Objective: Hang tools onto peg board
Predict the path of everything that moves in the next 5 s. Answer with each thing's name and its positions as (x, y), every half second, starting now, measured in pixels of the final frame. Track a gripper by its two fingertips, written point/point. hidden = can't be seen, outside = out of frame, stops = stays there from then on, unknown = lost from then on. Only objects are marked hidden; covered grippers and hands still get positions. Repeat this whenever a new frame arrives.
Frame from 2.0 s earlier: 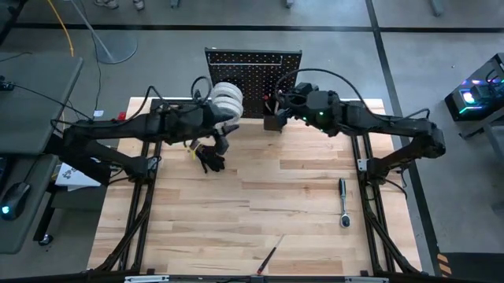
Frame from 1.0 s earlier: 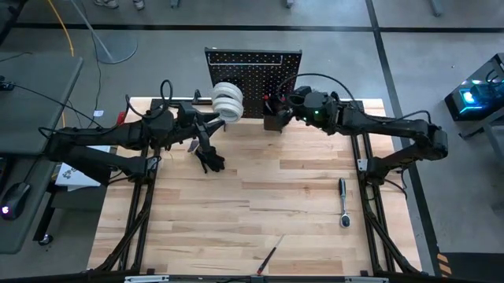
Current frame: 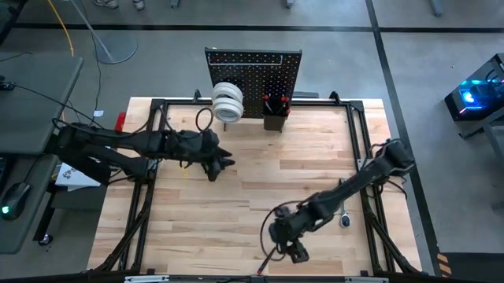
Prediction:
red and black screwdriver: (270, 255) (270, 255) (270, 255) (268, 242) (266, 225) (264, 209) (262, 203) hidden hidden hidden (260, 186)
robot's left gripper: (231, 155)/(233, 161) (234, 161)/(237, 166) (232, 161)/(235, 165) (232, 159)/(235, 163) (221, 139)/(224, 144) (203, 126)/(207, 131) (213, 141)/(217, 146) (213, 140)/(216, 145) (213, 138)/(216, 143) (202, 127)/(205, 133) (199, 132)/(202, 137)
robot's right gripper: (283, 252)/(278, 237) (280, 257)/(270, 244) (276, 262)/(267, 251) (271, 250)/(271, 249) (269, 220)/(269, 220) (261, 202)/(261, 202) (243, 206)/(244, 194) (251, 208)/(253, 197) (261, 204)/(262, 203) (257, 186)/(257, 186) (262, 159)/(262, 159)

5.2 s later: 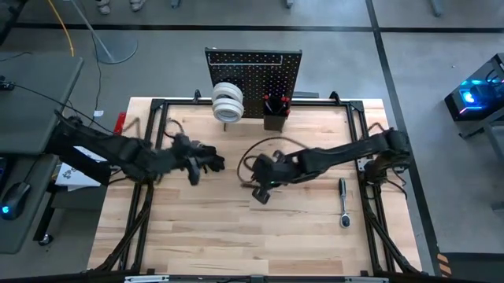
red and black screwdriver: (260, 186) (262, 178) (264, 175) hidden (270, 159) (275, 96) (278, 96) (273, 109) (271, 116) stops
robot's left gripper: (209, 149)/(212, 156) (225, 172)/(229, 179) (227, 164)/(231, 169) (220, 149)/(224, 154) (205, 135)/(209, 140) stops
robot's right gripper: (256, 176)/(257, 176) (248, 179)/(253, 169) (261, 183)/(262, 178) (265, 184)/(265, 183) (263, 169)/(264, 169) (273, 89)/(274, 89) (282, 86)/(283, 86) (274, 91)/(284, 87) (290, 163)/(297, 156) (340, 202)/(351, 200) (336, 209)/(346, 209)

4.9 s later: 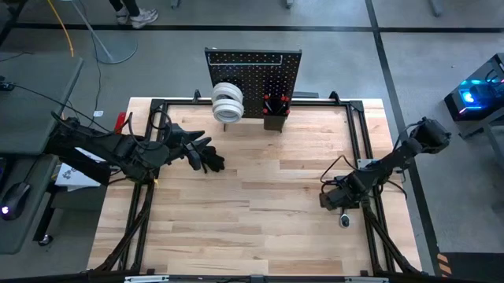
ratchet wrench: (343, 203) (331, 198) (286, 160) (255, 153) (245, 155) (241, 164) (240, 167) (241, 163) (242, 157) (241, 153) (241, 153)
robot's left gripper: (205, 132)/(210, 137) (206, 132)/(211, 137) (224, 134)/(226, 139) (246, 138)/(244, 142) (248, 143)/(245, 151) (250, 149)/(247, 158) (251, 156)/(250, 162) (244, 148)/(243, 151) (243, 143)/(244, 141) (252, 141)/(251, 138) (252, 141)/(251, 138)
robot's right gripper: (335, 208)/(346, 208) (332, 205)/(333, 204) (285, 174)/(286, 173) (251, 155)/(251, 154) (241, 164)/(242, 163) (241, 173)/(241, 173) (240, 178)/(240, 178) (249, 174)/(250, 168) (255, 161)/(255, 149) (244, 150)/(244, 142) (241, 153)/(240, 144)

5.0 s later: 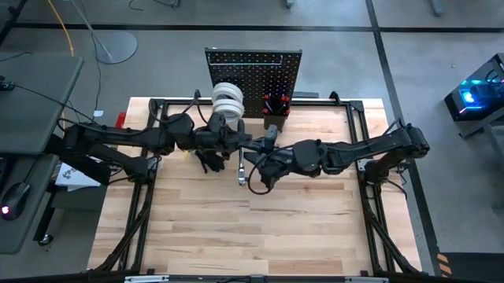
ratchet wrench: (241, 153) (242, 153) (255, 140) (269, 127) (273, 118) (278, 108) (280, 106) (281, 110) (281, 113) stops
robot's left gripper: (252, 141)/(251, 138) (254, 142)/(254, 139) (254, 137)/(253, 131) (247, 125)/(245, 121) (225, 147)/(230, 154) (206, 139)/(214, 147) (193, 126)/(201, 134) (181, 116)/(188, 124) (183, 120)/(189, 129) (204, 148)/(204, 149) (206, 152)/(206, 152)
robot's right gripper: (241, 153)/(240, 144) (235, 157)/(235, 151) (240, 145)/(240, 143) (262, 124)/(263, 123) (274, 105)/(275, 104) (274, 94)/(275, 94) (269, 99)/(275, 96) (275, 99)/(282, 96) (282, 96)/(289, 92) (288, 120)/(289, 119) (293, 146)/(293, 146)

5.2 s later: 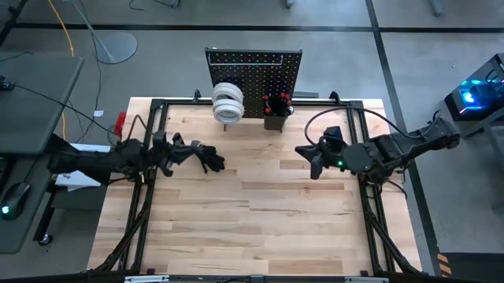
robot's left gripper: (198, 150)/(198, 150) (198, 174)/(198, 174) stops
robot's right gripper: (296, 148)/(296, 148) (290, 167)/(290, 167) (296, 170)/(296, 170) (302, 167)/(302, 167) (303, 169)/(303, 169) (309, 170)/(309, 170) (315, 159)/(315, 159) stops

